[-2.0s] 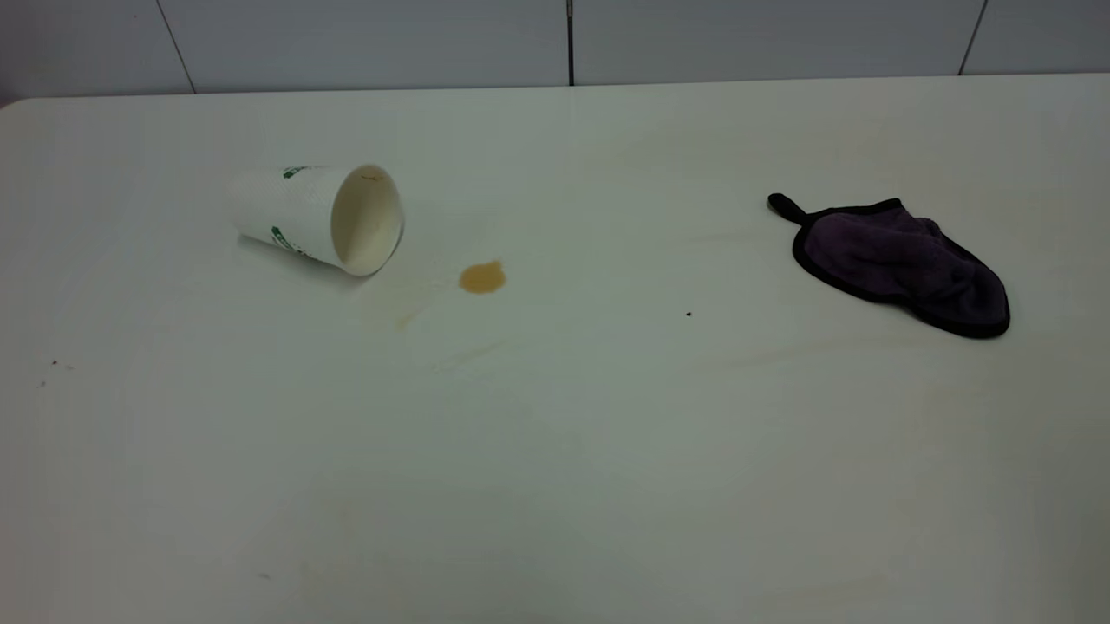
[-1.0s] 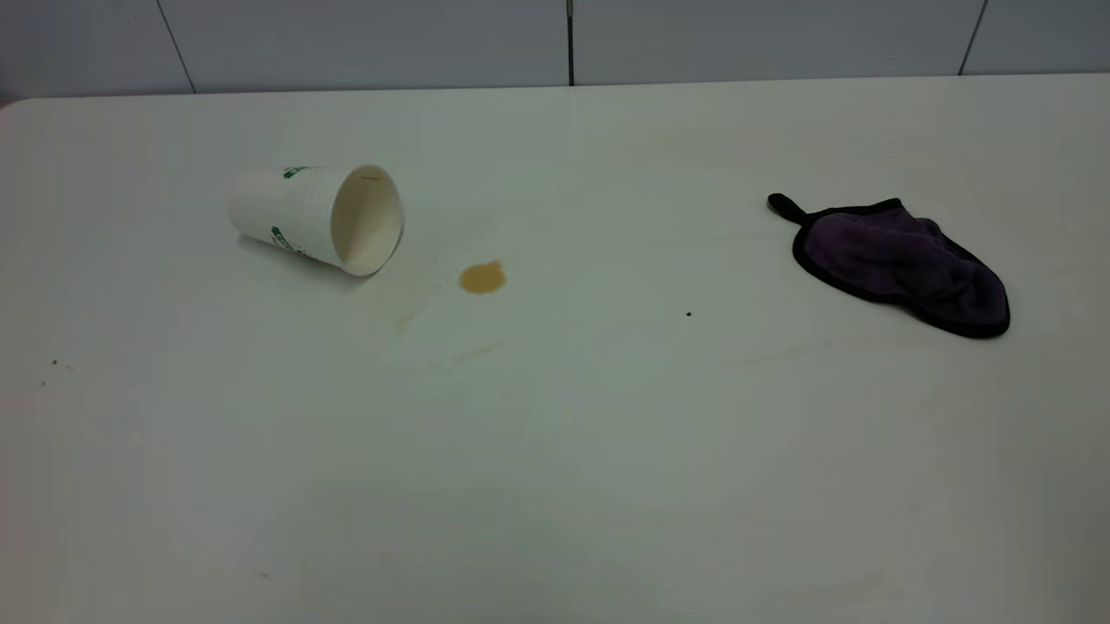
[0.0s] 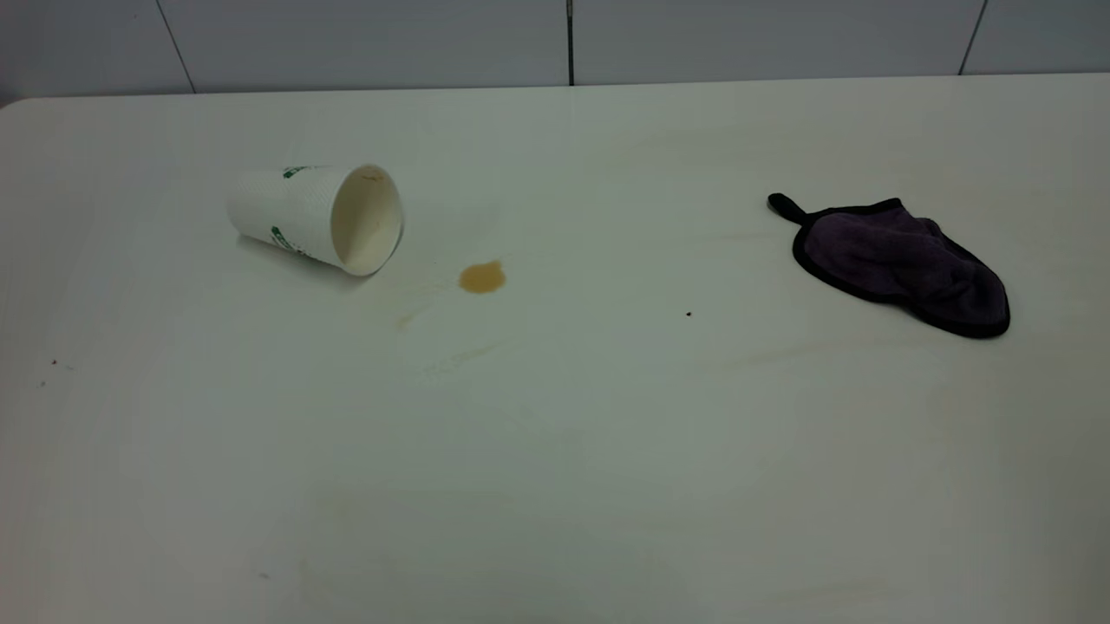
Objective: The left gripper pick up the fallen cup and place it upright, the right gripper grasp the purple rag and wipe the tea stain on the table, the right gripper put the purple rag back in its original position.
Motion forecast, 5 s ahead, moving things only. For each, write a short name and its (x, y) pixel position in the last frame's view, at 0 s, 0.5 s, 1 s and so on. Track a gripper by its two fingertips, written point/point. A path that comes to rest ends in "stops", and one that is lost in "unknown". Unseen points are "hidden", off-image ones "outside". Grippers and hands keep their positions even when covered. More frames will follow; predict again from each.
white paper cup: (317, 218) (317, 218) (317, 218) (317, 218) (317, 210) (317, 160) (320, 72) (314, 128) (314, 183) (309, 187) (304, 191)
robot's left gripper: outside outside (159, 35)/(260, 98) (283, 134)/(347, 190) (314, 145)/(362, 198) (295, 136)/(296, 136) outside (279, 89)/(279, 89) (267, 163)/(267, 163) (241, 157)/(287, 159) outside

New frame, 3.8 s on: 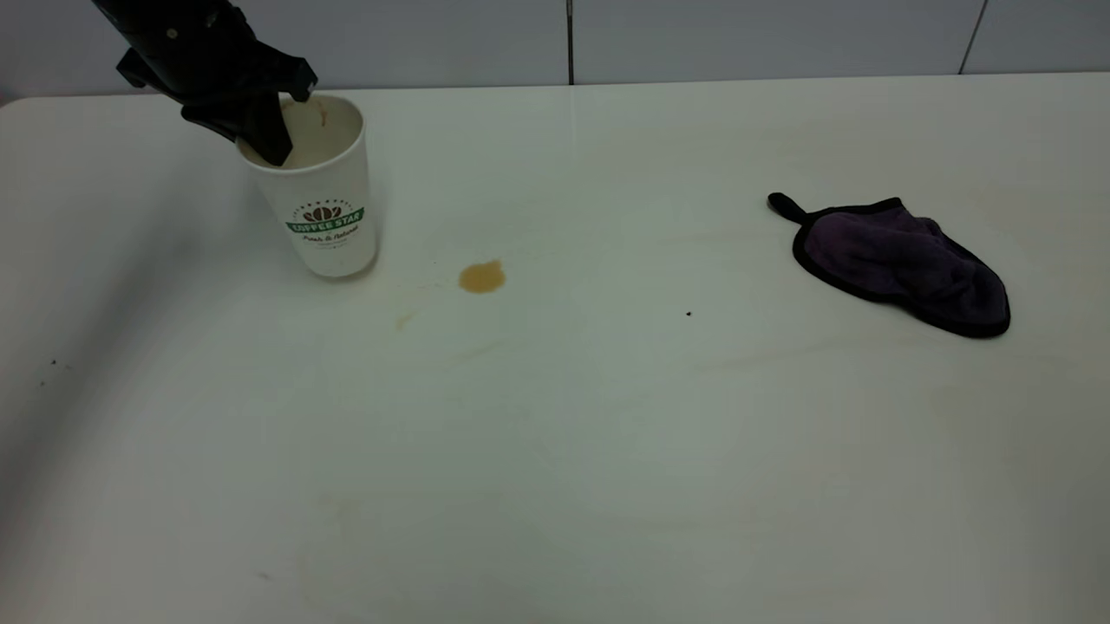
robot's left gripper: (274, 153)/(274, 153) (251, 166)/(271, 168) (187, 26)/(261, 27) outside outside outside outside outside outside stops

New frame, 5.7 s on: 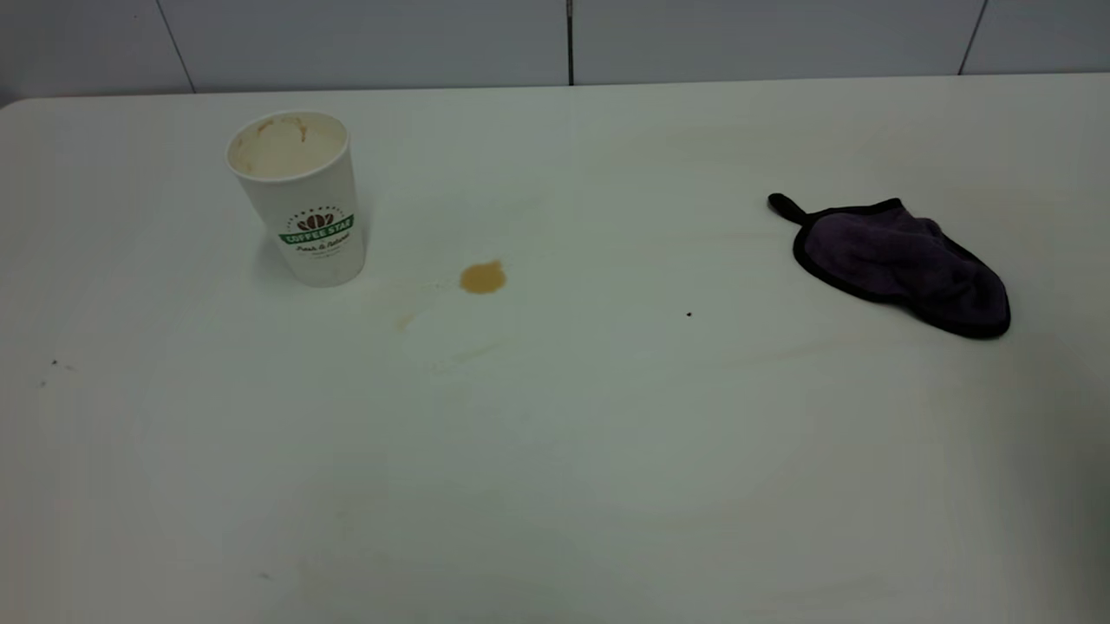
purple rag: (902, 263) (902, 263) (902, 263) (854, 258) (746, 247) (643, 237) (562, 242) (490, 292) (534, 327) (556, 300) (611, 270)
robot's right gripper: outside (1073, 70)/outside (903, 190)/(986, 173) (854, 225)/(926, 212) (824, 233)/(833, 231) (595, 179)/(604, 176) (514, 211)/(523, 208) (434, 272)/(443, 268) (469, 331)/(479, 326) (376, 339)/(386, 333) (583, 230)/(592, 227)

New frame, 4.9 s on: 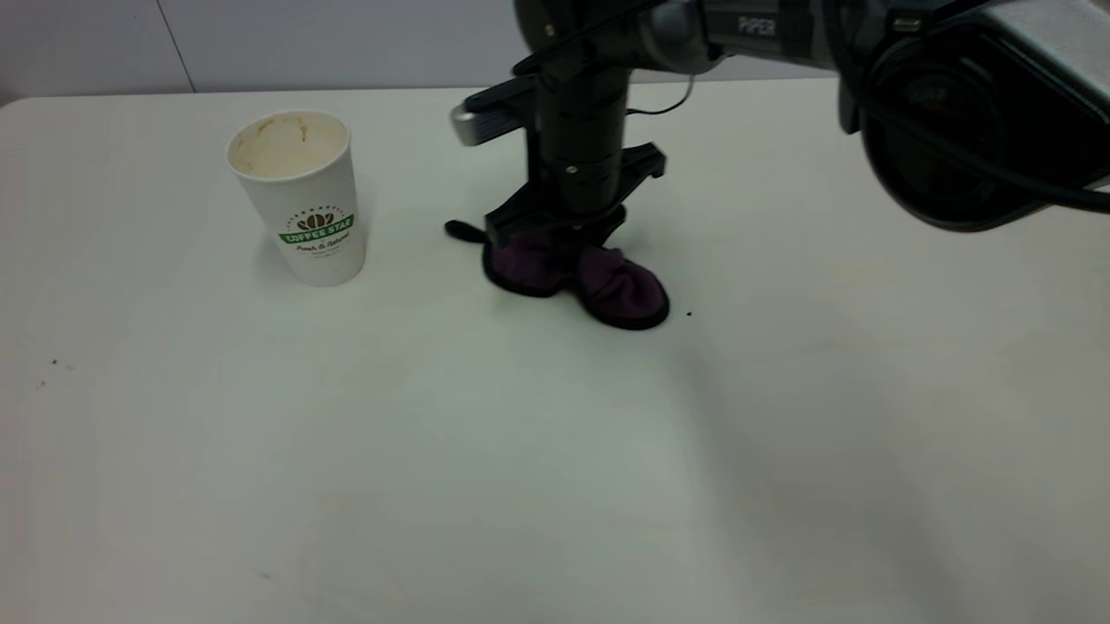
purple rag: (574, 277) (804, 229) (858, 227) stops
robot's right gripper: (541, 245)/(551, 241) (776, 203)/(787, 201) (798, 174)/(859, 161) outside outside outside outside outside outside outside outside

